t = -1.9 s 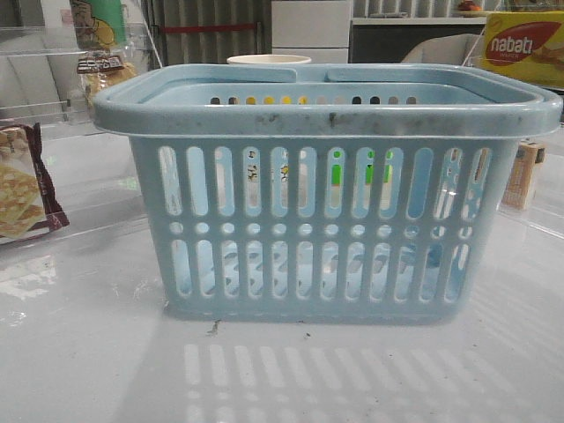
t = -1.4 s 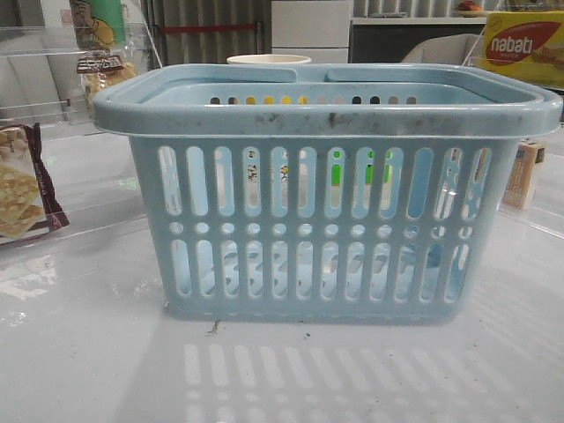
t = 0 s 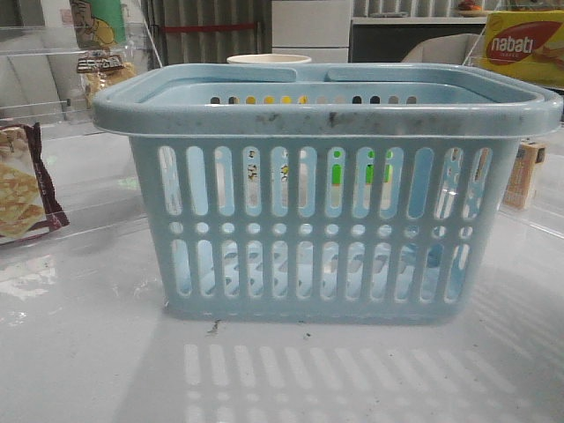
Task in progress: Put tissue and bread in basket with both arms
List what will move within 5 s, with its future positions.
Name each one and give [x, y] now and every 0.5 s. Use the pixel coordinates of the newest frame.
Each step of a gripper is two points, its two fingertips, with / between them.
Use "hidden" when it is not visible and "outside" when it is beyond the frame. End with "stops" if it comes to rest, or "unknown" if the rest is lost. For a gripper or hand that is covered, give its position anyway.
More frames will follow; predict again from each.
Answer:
black tissue pack: hidden hidden hidden hidden hidden hidden [345, 46] [391, 163] [430, 262] stops
right gripper: outside outside outside outside outside outside [330, 31]/[375, 37] outside outside outside [553, 23]/[562, 16]

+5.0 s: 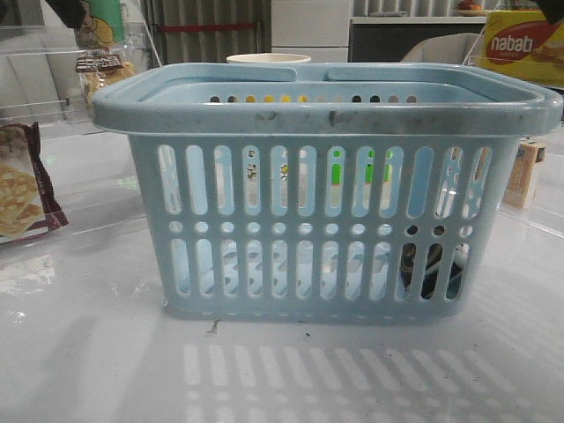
bread in clear wrapper: [107, 78] [106, 77] [105, 76] [155, 59] [205, 43] [251, 58] [277, 188] [273, 226] stops
left gripper: [78, 27]/[2, 21] [87, 58]/[53, 46] [99, 70]/[118, 41] outside outside outside [300, 93]/[263, 82] outside outside outside outside

